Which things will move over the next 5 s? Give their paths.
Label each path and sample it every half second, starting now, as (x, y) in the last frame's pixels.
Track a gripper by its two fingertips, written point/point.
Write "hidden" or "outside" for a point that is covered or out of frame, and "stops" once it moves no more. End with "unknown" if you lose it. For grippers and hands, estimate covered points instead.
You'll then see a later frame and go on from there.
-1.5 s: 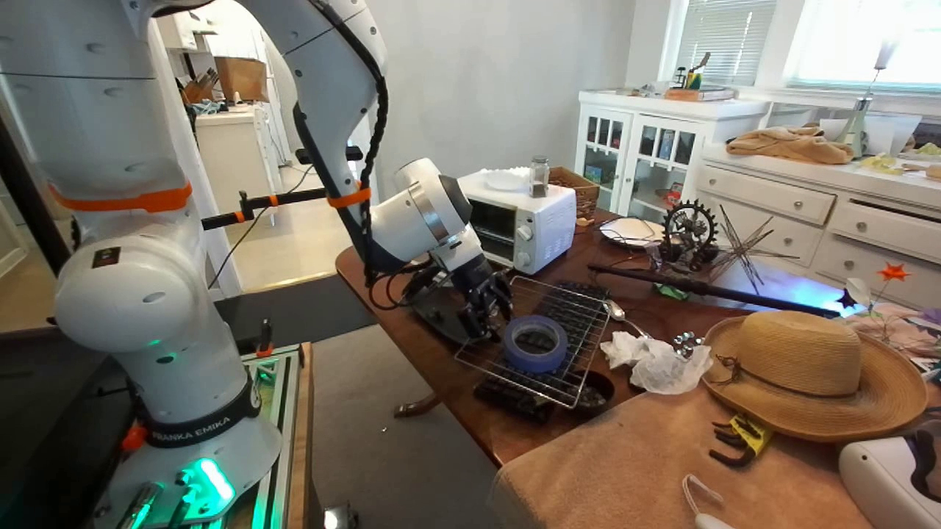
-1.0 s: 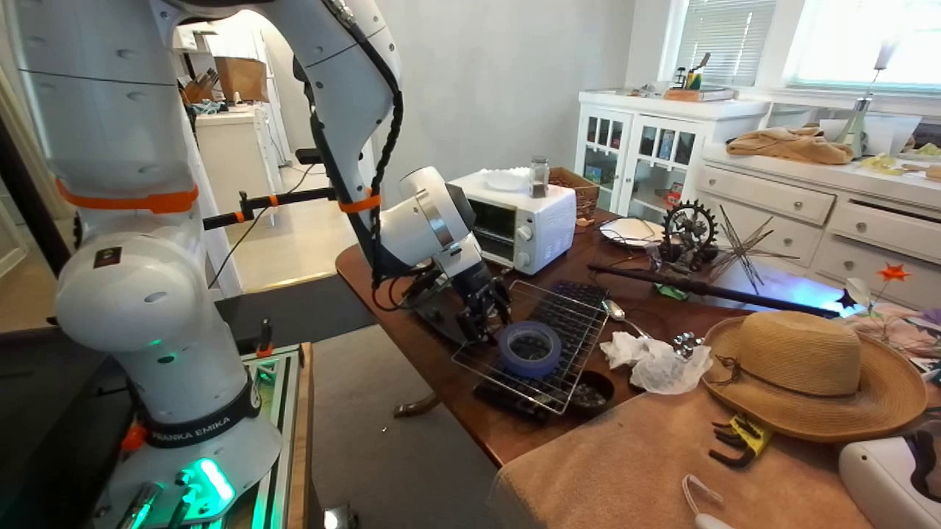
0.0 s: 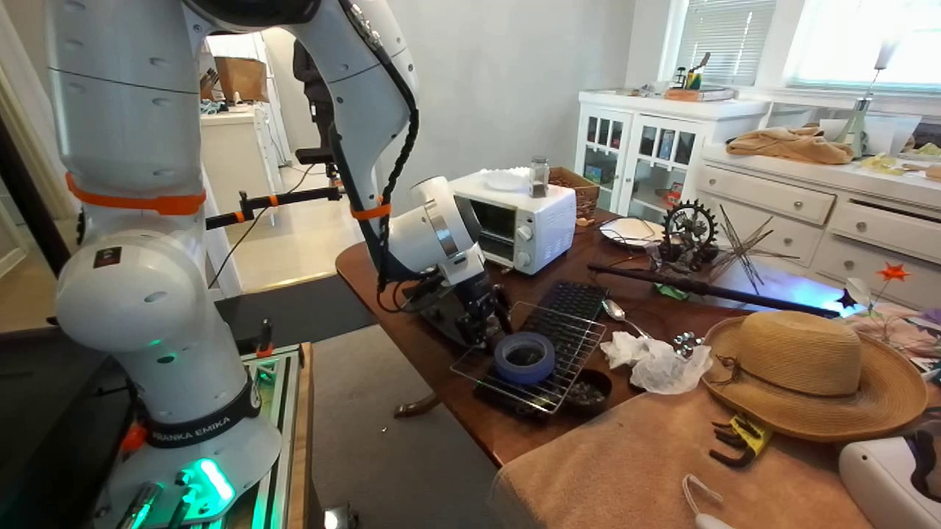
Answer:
gripper: (492, 353)/(509, 333) (490, 347)/(511, 322) (482, 323)/(503, 298) (483, 300)/(496, 280) (499, 276)/(496, 269) (537, 202)/(519, 212) (542, 188)/(521, 200) (546, 148)/(518, 166) (542, 143)/(506, 152) (550, 166)/(513, 172) (562, 161)/(524, 173)

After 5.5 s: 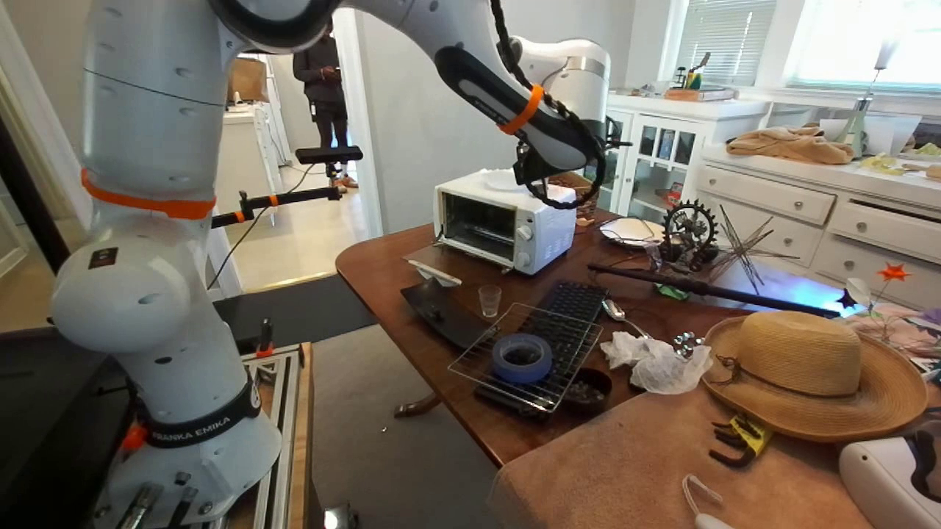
gripper: (582, 160)/(544, 172) (565, 166)/(531, 177) (553, 152)/(521, 163) (555, 155)/(522, 164) (557, 161)/(523, 170) (551, 170)/(518, 177) (552, 168)/(519, 174) (538, 175)/(520, 178) (529, 178)/(529, 178) (548, 164)/(548, 164) (554, 154)/(553, 154)

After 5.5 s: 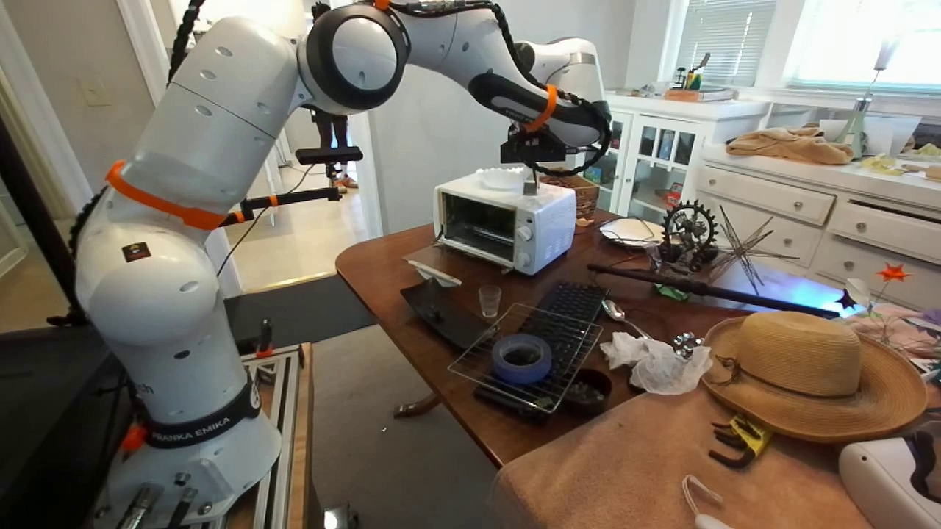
gripper: (546, 150)/(536, 151) (544, 153)/(519, 154) (534, 168)/(501, 168) (538, 178)/(505, 180) (540, 176)/(509, 179) (538, 176)/(516, 179) (535, 176)/(519, 178) (559, 168)/(542, 170) (589, 151)/(571, 152) (628, 162)/(611, 161) (636, 173)/(621, 170)

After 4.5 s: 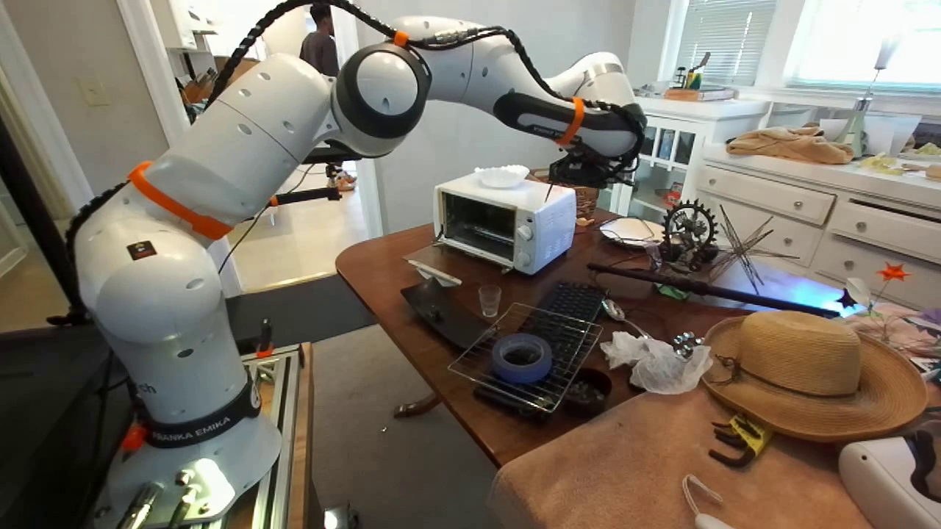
glass spice jar: hidden hidden (655, 195) (679, 239) (690, 273) (697, 288) (701, 283) (704, 277) (705, 279) (702, 286) (701, 293)
gripper: (630, 164)/(613, 163) (636, 173)/(620, 170) (668, 202)/(654, 196) (679, 257)/(669, 245) (685, 284)/(677, 270) (700, 317)/(693, 302) (700, 297)/(690, 286) (700, 287)/(689, 277) (711, 285)/(700, 275) (705, 296)/(696, 285) (705, 306)/(697, 295)

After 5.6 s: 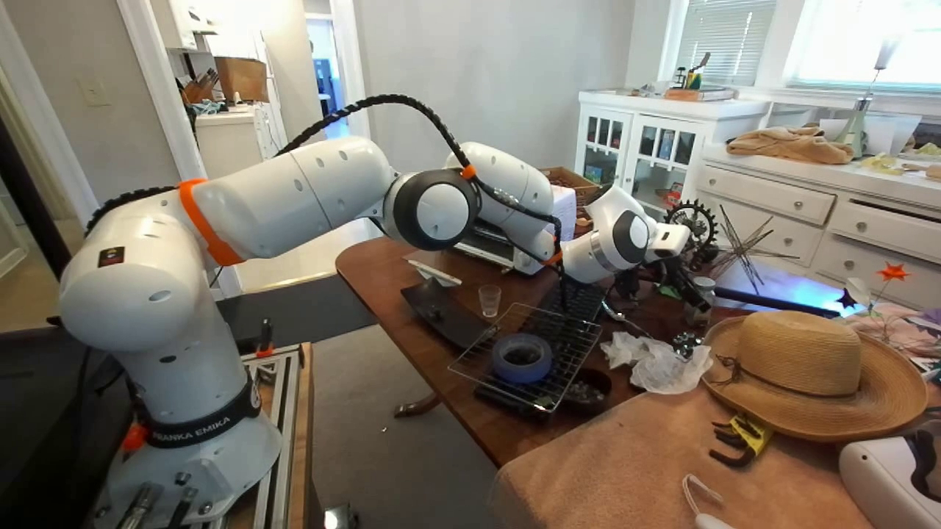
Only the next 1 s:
gripper: (707, 308)/(697, 292) (710, 297)/(696, 276) (698, 279)/(679, 262)

